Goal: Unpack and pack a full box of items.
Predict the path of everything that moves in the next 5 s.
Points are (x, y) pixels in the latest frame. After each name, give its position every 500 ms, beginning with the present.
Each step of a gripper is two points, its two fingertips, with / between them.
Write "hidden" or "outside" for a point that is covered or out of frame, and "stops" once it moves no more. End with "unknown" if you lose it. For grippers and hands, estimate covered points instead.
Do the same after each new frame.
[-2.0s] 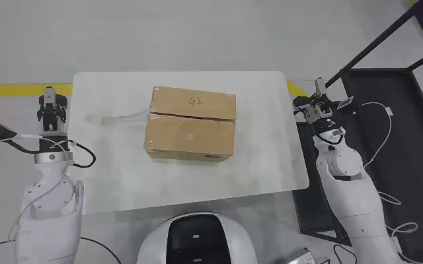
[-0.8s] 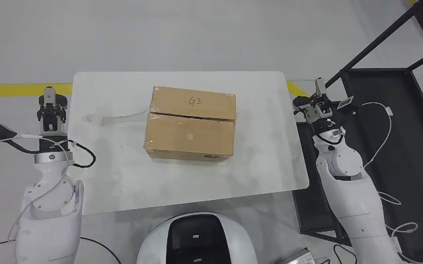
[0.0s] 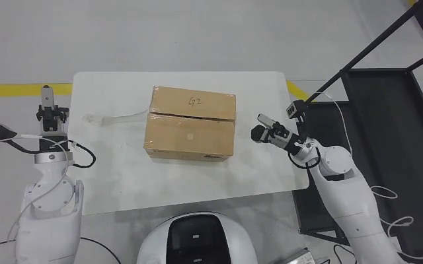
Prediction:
robot's right gripper: (261, 115)/(251, 130) (252, 119)/(249, 130) (236, 113)/(236, 123) (232, 119)/(231, 124) (236, 138)/(231, 135) (228, 157)/(228, 157) (225, 127)/(226, 138) (229, 105)/(227, 119) (235, 84)/(228, 102) (230, 68)/(225, 87) (223, 60)/(222, 82)

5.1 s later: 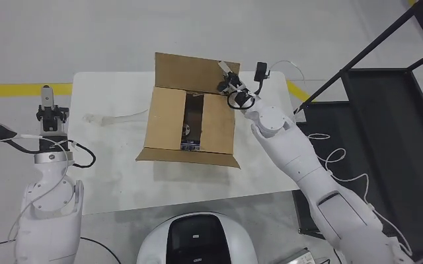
robot's right gripper: (221, 60)/(221, 82) (215, 61)/(215, 85) (204, 71)/(204, 93) (191, 98)/(199, 117) (184, 98)/(196, 117) (168, 101)/(182, 119) (146, 80)/(155, 101) (126, 86)/(134, 97) (133, 108)/(134, 108) (132, 99)/(132, 99) (126, 93)/(127, 93)

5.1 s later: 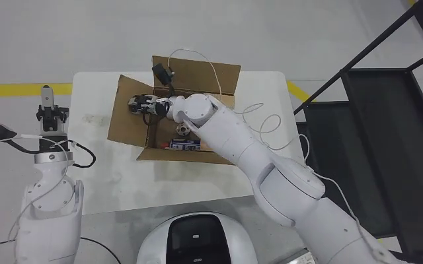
robot's right gripper: (126, 99)/(126, 100) (129, 99)/(129, 99) (167, 87)/(171, 90) (162, 90)/(190, 104) (149, 87)/(179, 100) (162, 115)/(196, 121) (160, 114)/(194, 122) (166, 122)/(202, 124) (170, 120)/(207, 114) (188, 108)/(225, 102) (206, 102)/(243, 102)

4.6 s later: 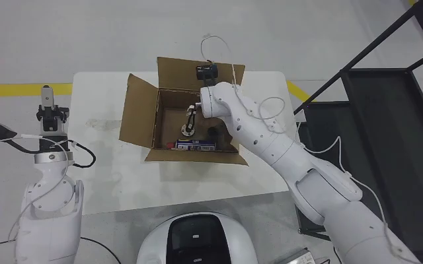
robot's right gripper: (193, 105)/(230, 100) (213, 102)/(250, 103) (214, 110)/(246, 121) (201, 95)/(231, 109) (178, 95)/(203, 107) (169, 111)/(201, 111) (167, 132)/(198, 116) (170, 133)/(197, 124) (171, 135)/(194, 127) (173, 134)/(197, 127) (177, 133)/(194, 128)

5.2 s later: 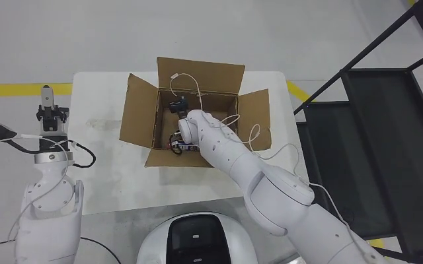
round metal flange: hidden hidden hidden hidden (190, 118) (196, 117) (213, 111) (221, 112) (218, 121) (212, 132) (212, 132)
robot's right gripper: (178, 133)/(191, 129) (178, 129)/(189, 126) (177, 127)/(188, 124) (169, 119)/(180, 117) (181, 121)/(193, 117) (181, 121)/(193, 116) (204, 106)/(216, 99) (210, 120)/(222, 114) (210, 122)/(221, 116) (203, 133)/(213, 128) (205, 136)/(214, 130)

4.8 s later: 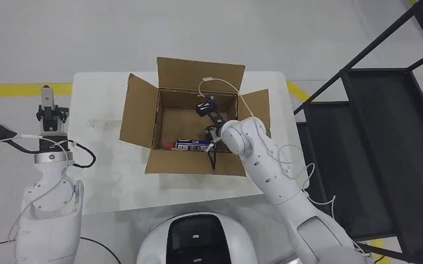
round metal flange: (212, 132) (212, 131) (213, 131) (214, 130) (216, 121) (241, 102) (268, 105) (277, 118) (274, 121) (274, 121) (270, 122)
robot's right gripper: (204, 133)/(214, 128) (204, 135)/(217, 128) (199, 139)/(223, 125) (200, 138)/(219, 127) (204, 130)/(215, 124) (221, 104)/(234, 98) (265, 103)/(280, 102) (266, 116)/(279, 117) (263, 117)/(276, 119) stops

